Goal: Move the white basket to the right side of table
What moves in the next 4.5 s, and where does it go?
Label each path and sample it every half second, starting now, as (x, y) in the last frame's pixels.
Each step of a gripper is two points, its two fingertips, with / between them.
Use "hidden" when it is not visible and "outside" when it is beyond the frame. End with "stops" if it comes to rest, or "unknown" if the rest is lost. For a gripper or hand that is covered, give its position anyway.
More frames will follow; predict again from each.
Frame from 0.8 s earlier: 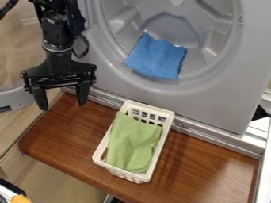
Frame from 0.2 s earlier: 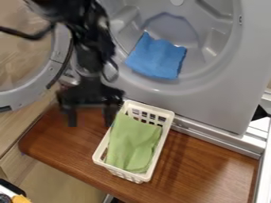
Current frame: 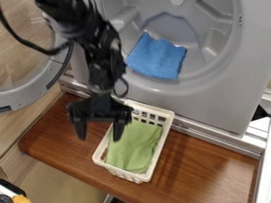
white plastic basket: (133, 141) (127, 140) (129, 139) (133, 137) (151, 136) (187, 152) (219, 167) (216, 173) stops
green cloth: (133, 143) (130, 143) (131, 142) (128, 141) (143, 140) (177, 156) (210, 172) (209, 177) stops
black robot gripper: (82, 139)/(116, 141) (87, 151)/(119, 155) (97, 160)/(115, 161) (103, 154)/(113, 155) (118, 152)/(127, 153) (151, 167)/(160, 169) (182, 181)/(191, 184) (173, 184)/(194, 189) (159, 156)/(190, 163) (145, 128)/(185, 136)

